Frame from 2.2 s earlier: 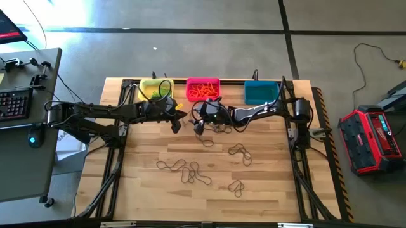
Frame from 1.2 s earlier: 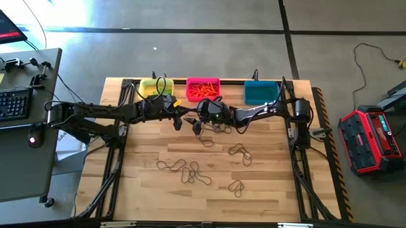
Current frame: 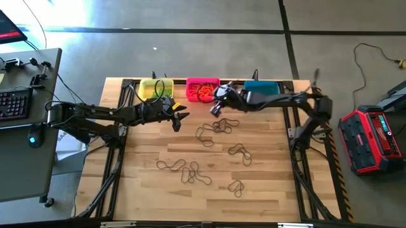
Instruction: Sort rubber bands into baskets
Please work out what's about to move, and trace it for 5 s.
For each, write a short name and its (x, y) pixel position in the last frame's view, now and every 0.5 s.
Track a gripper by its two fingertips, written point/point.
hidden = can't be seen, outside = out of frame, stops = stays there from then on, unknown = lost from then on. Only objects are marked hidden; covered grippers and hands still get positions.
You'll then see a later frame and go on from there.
black rubber band: (221, 108) (251, 97) (258, 95) (259, 95) hidden (261, 96) stops
black rubber band: (204, 137) (204, 137) (204, 137) (204, 137) (204, 137) (204, 137) (204, 137) (206, 136) (207, 130) stops
robot's left gripper: (187, 108)/(190, 113) (187, 109)/(190, 114) (187, 109)/(190, 114) (188, 111)/(190, 116) (194, 122)/(196, 127) (198, 125)/(200, 130) (198, 126)/(199, 130) (201, 124)/(201, 124) (206, 117)/(206, 117) (210, 116)/(210, 116) (210, 113)/(211, 115)
robot's right gripper: (214, 97)/(214, 97) (253, 80)/(253, 80) (257, 86)/(257, 86) (255, 88)/(262, 84) (236, 102)/(239, 99) (230, 117)/(232, 113) (229, 117)/(231, 113) (226, 126)/(228, 123) (210, 131)/(212, 124) (202, 128)/(206, 120) (206, 121)/(206, 121)

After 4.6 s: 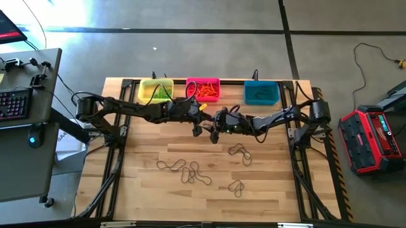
black rubber band: (209, 127) (209, 129) (235, 118) (261, 102) (261, 98) (261, 94) hidden hidden hidden hidden (261, 94)
robot's left gripper: (211, 117)/(211, 117) (210, 113)/(211, 116) (210, 110)/(212, 115) (214, 113)/(216, 119) (214, 112)/(216, 118) (213, 111)/(215, 117) (210, 111)/(212, 116) (207, 121)/(208, 126) stops
robot's right gripper: (202, 126)/(206, 119) (207, 120)/(207, 120) (229, 103)/(229, 103) (260, 84)/(260, 84) (269, 80)/(269, 80) (260, 86)/(260, 86) (253, 85)/(257, 82) (238, 104)/(241, 99) (237, 125)/(239, 119) (231, 128)/(234, 120) (231, 129)/(233, 121)

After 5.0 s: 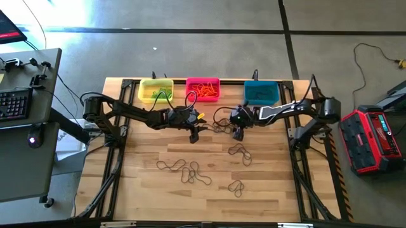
black rubber band: (228, 124) (228, 124) (231, 121) (244, 113) (259, 102) (260, 96) hidden hidden hidden hidden hidden
robot's right gripper: (231, 129)/(233, 121) (233, 127)/(235, 123) (238, 121)/(238, 121) (250, 104)/(250, 104) (262, 81)/(262, 81) (265, 82)/(265, 82) (261, 90)/(265, 87) (241, 104)/(244, 99) (235, 113)/(238, 107) stops

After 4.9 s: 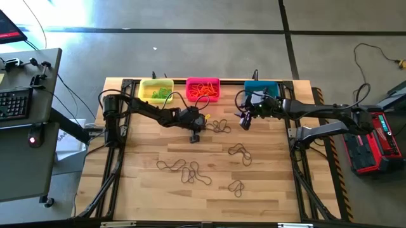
black rubber band: (218, 129) (218, 128) (216, 128) (215, 128) (220, 125) (243, 112) (260, 99) (261, 94) (261, 93) hidden hidden
robot's left gripper: (204, 127)/(204, 129) (207, 123)/(207, 123) (210, 123)/(210, 123) (213, 120)/(213, 120) (212, 119)/(213, 123) (209, 118)/(210, 122) (208, 120)/(209, 124) (208, 121)/(209, 126) (208, 123)/(209, 128) (208, 124)/(209, 129) (214, 124)/(214, 131)
robot's right gripper: (235, 113)/(238, 107) (228, 127)/(230, 121) (212, 130)/(215, 124) (209, 127)/(211, 123) (214, 121)/(214, 121) (236, 97)/(236, 97) (262, 79)/(262, 79) (263, 82)/(263, 82) (258, 89)/(263, 86) (249, 92)/(254, 87) (241, 108)/(245, 102)

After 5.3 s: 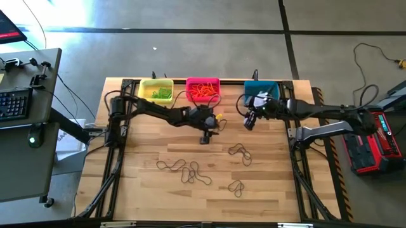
robot's left gripper: (219, 127)/(218, 134) (218, 126)/(218, 132) (218, 126)/(218, 126) (221, 120)/(221, 120) (224, 123)/(224, 123) (226, 122)/(226, 122) (224, 116)/(225, 121) (224, 116)/(224, 122) (219, 119)/(220, 124) (214, 122)/(214, 127) (214, 123)/(214, 128)
robot's right gripper: (241, 113)/(244, 107) (239, 115)/(242, 109) (237, 116)/(240, 111) (231, 122)/(233, 119) (226, 124)/(229, 119) (229, 121)/(229, 121) (239, 108)/(239, 108) (247, 102)/(247, 102) (234, 125)/(236, 120) (224, 134)/(226, 127) (224, 135)/(224, 130)

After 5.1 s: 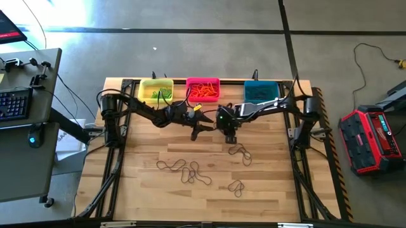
black rubber band: (225, 128) hidden hidden (257, 96) (258, 95) (259, 95) hidden hidden hidden hidden (259, 95)
robot's left gripper: (214, 123)/(214, 128) (214, 123)/(213, 128) (214, 123)/(213, 129) (213, 124)/(213, 129) (209, 127)/(207, 133) (199, 137)/(197, 143) (179, 154)/(177, 160) (169, 161)/(167, 169) (169, 164)/(167, 169) (170, 164)/(169, 167) (174, 154)/(174, 154)
robot's right gripper: (224, 134)/(224, 131) (228, 131)/(228, 131) (239, 107)/(239, 107) (253, 89)/(253, 89) (255, 91)/(255, 91) (256, 94)/(257, 91) (253, 95)/(257, 88) (248, 101)/(251, 94) (248, 101)/(251, 94) (247, 101)/(250, 95) (232, 118)/(232, 118)

